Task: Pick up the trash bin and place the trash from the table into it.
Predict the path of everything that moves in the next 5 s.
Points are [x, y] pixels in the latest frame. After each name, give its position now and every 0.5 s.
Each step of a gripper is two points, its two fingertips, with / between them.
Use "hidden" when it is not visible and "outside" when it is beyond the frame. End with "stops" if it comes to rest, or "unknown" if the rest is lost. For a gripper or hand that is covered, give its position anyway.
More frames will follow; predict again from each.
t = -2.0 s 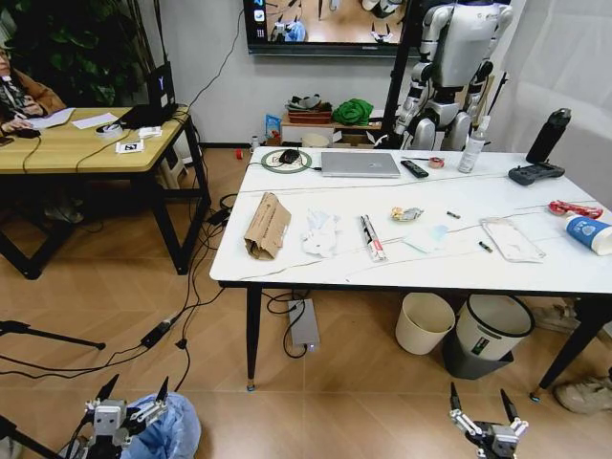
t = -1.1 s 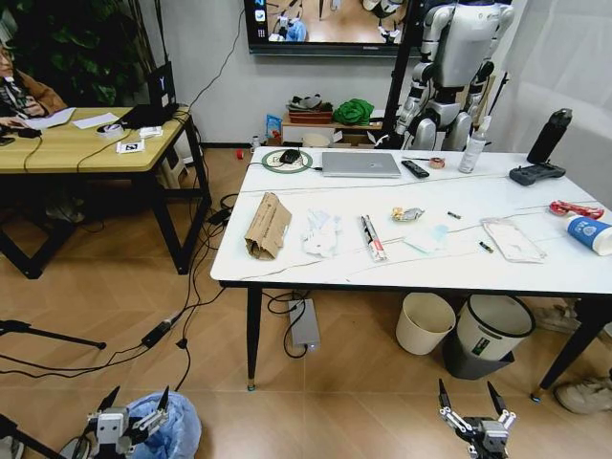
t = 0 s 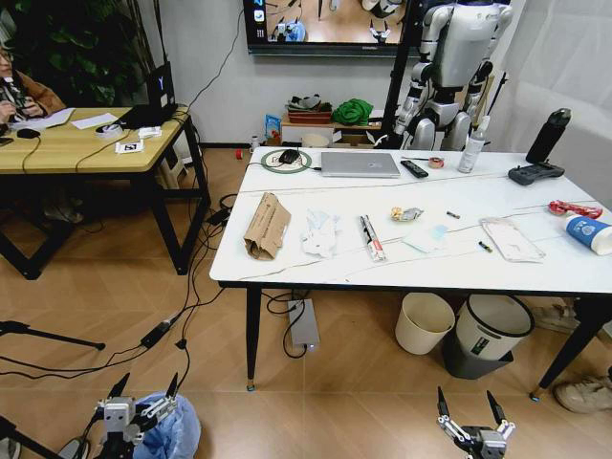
trash bin with blue liner: [158, 433] [158, 433] [155, 432] [151, 431] [148, 429] [145, 427] [142, 426] [138, 425] [135, 424] [131, 422] [127, 421]
robot's left gripper: [130, 376]/[173, 375] [130, 378]/[173, 376] [133, 375]/[175, 373] [137, 374]/[179, 372] [138, 373]/[180, 372] [139, 374]/[181, 373] stops

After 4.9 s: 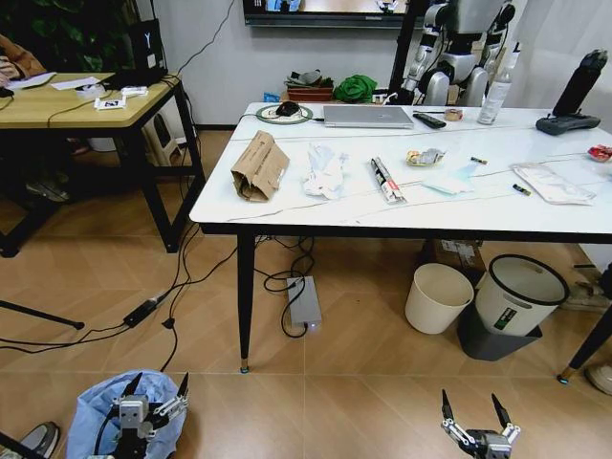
trash bin with blue liner: [128, 422] [124, 420] [121, 419] [117, 417] [112, 416] stops
robot's left gripper: [143, 375]/[184, 375] [143, 376]/[184, 375] [143, 376]/[184, 375] [143, 376]/[184, 375] [143, 376]/[184, 375] [141, 373]/[183, 373] [115, 377]/[159, 375] [64, 383]/[114, 375] [46, 403]/[95, 390] [57, 415]/[101, 401] [55, 419]/[99, 406]
robot's right gripper: [490, 397]/[447, 396] [490, 398]/[447, 396] [489, 398]/[446, 396] [489, 398]/[446, 396] [489, 398]/[446, 396] [488, 398]/[445, 397] [480, 400]/[439, 399] [463, 397]/[424, 397] [448, 398]/[410, 401] [450, 401]/[411, 404] [454, 402]/[415, 405]

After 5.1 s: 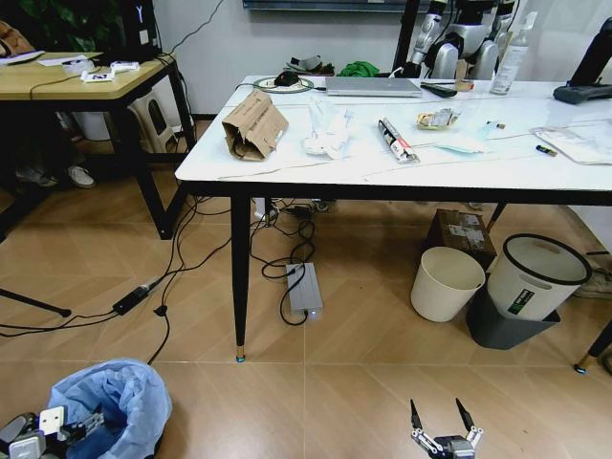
trash bin with blue liner: [108, 418] [113, 419] [112, 419] [112, 419] [123, 415] [137, 411] [150, 407] [182, 398] [210, 400] [226, 401] [234, 399]
robot's left gripper: [52, 418]/[97, 405] [41, 416]/[88, 402] [29, 423]/[77, 409] [39, 426]/[79, 415] [59, 423]/[74, 419] [73, 418]/[73, 418] [100, 396]/[100, 396] [134, 379]/[135, 379] [166, 374]/[166, 374] [183, 371]/[183, 371] [190, 368]/[190, 368]

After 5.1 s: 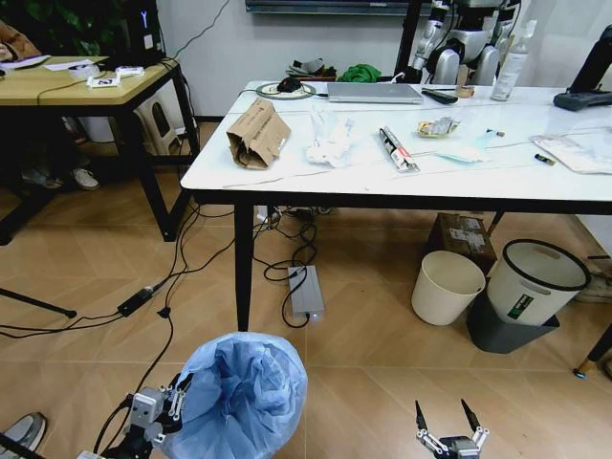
trash bin with blue liner: [236, 399] [239, 402] [236, 402] [235, 402] [234, 403] [229, 400] [225, 399] [224, 400] [222, 400] [220, 403] [220, 405]
robot's left gripper: [191, 369]/[191, 369] [194, 369]/[194, 369] [191, 372]/[191, 372] [192, 369]/[192, 369] [193, 370]/[193, 370] [188, 366]/[188, 366] [177, 373]/[178, 373] [178, 373]/[178, 373] [179, 369]/[179, 369] [177, 377]/[178, 377] [176, 378]/[176, 378]

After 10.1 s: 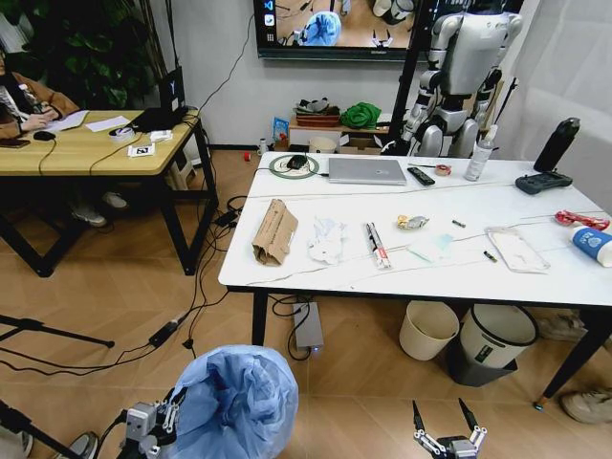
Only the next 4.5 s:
trash bin with blue liner: [231, 409] [231, 409] [234, 411] [235, 411] [235, 411] [237, 414] [231, 412] [216, 404] [219, 404] [228, 397]
robot's left gripper: [185, 383]/[185, 383] [185, 382]/[185, 382] [189, 383]/[189, 383] [189, 383]/[189, 383] [188, 383]/[188, 383] [191, 385]/[191, 385] [188, 386]/[189, 386] [173, 381]/[173, 381] [174, 377]/[174, 377] [184, 368]/[184, 368]
robot's right gripper: [457, 402]/[417, 406] [457, 402]/[417, 406] [456, 403]/[417, 407] [456, 403]/[416, 407] [456, 404]/[416, 408] [456, 404]/[416, 408] [455, 404]/[415, 408] [456, 400]/[416, 404] [454, 395]/[414, 399] [469, 375]/[426, 375]

